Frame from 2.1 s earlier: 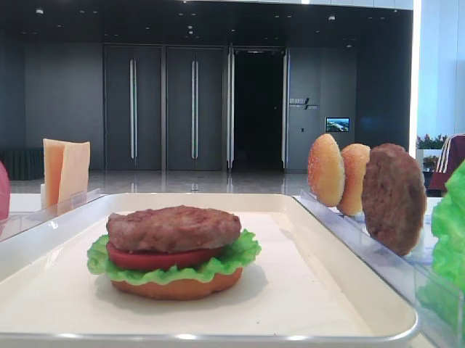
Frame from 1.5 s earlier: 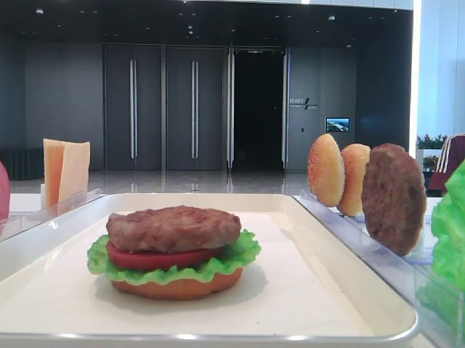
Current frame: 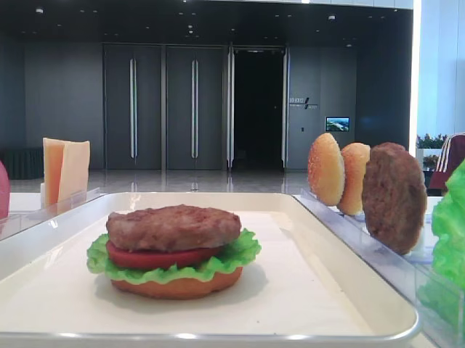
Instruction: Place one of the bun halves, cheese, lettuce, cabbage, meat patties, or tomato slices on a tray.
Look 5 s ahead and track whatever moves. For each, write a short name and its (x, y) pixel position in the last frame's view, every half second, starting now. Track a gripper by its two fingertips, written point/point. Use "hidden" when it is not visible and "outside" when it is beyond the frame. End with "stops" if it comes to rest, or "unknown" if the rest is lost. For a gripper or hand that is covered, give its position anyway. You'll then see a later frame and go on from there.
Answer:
robot's left gripper: outside outside outside outside outside/(7, 120) (31, 123)/(72, 119) (74, 121)/(115, 118) (64, 123)/(105, 122) (65, 146)/(107, 145) (66, 160)/(107, 160) (85, 163)/(93, 163)

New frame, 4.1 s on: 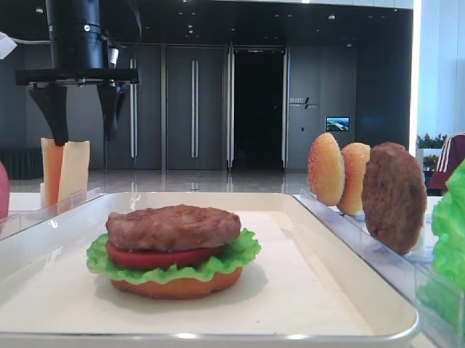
pale yellow cheese slice: (73, 176) (73, 176) (77, 177) (84, 176) (128, 125) (147, 88) (167, 114) (192, 130) (186, 151) (175, 166) (169, 174)
robot's left gripper: (65, 149)/(107, 148) (67, 161)/(107, 161) (88, 163)/(91, 163) (97, 160)/(98, 160) (126, 103)/(127, 102) (126, 59)/(127, 58) (146, 70)/(147, 68) (167, 93)/(167, 91) (154, 114)/(155, 112) (149, 125)/(150, 123) (141, 137)/(142, 135)

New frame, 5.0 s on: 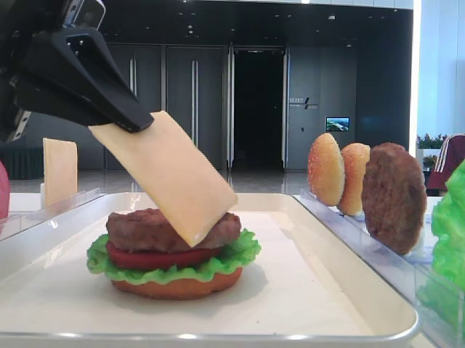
pale yellow cheese slice: (169, 174) (159, 182) (156, 187) (152, 207) (151, 213) stops
robot's left gripper: (141, 137)/(142, 135) (132, 153)/(133, 152) (126, 161)/(127, 160) (96, 195)/(149, 135) (84, 180)/(139, 118) (26, 114)/(77, 81) outside outside outside stops

